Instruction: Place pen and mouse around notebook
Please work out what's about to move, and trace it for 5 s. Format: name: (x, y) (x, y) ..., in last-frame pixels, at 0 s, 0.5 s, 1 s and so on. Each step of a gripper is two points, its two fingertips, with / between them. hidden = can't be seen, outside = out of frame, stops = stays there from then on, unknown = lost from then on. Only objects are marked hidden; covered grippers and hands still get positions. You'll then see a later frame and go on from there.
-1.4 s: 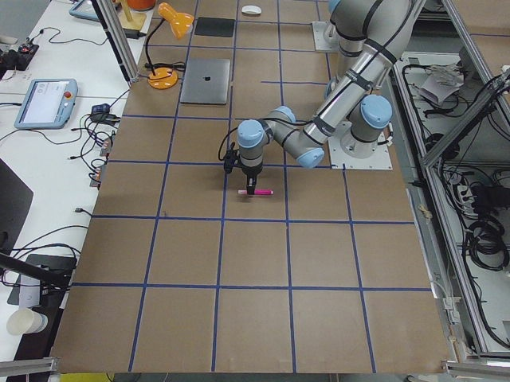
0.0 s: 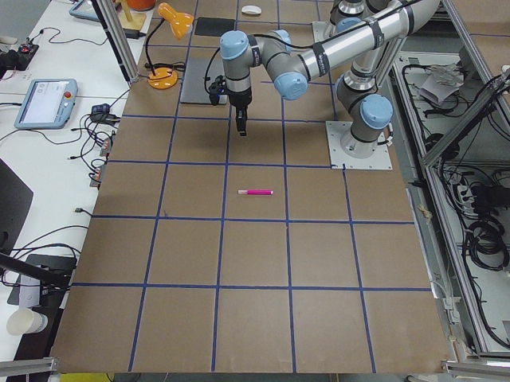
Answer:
pink pen: (256, 192) (256, 192) (256, 192) (255, 191) (255, 190) (249, 169) (245, 144) (248, 111) (251, 78) stops
white computer mouse: (251, 10) (251, 10) (251, 10) (251, 10) (251, 10) (236, 10) (223, 12) (219, 19) (214, 25) stops
right gripper: (242, 136)/(241, 131) (246, 181)/(245, 175) (251, 197)/(250, 190) (251, 197)/(251, 191) (251, 193)/(251, 189) (247, 172)/(246, 169) (245, 147)/(243, 144) (249, 113)/(246, 111) (253, 80)/(249, 78) (254, 74)/(251, 74) (256, 69)/(252, 69)
left gripper: outside outside (250, 10)/(249, 5) (251, 12)/(250, 6) (251, 14)/(250, 8) (236, 15)/(235, 8) (223, 17)/(222, 10) (218, 22)/(217, 16) (213, 28)/(212, 22) outside outside

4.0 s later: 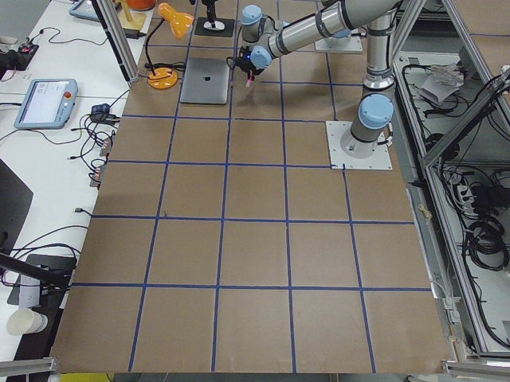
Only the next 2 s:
right gripper: (253, 80)/(249, 78) (254, 74)/(251, 74) (256, 69)/(252, 69) (256, 63)/(252, 64) (247, 54)/(245, 52)

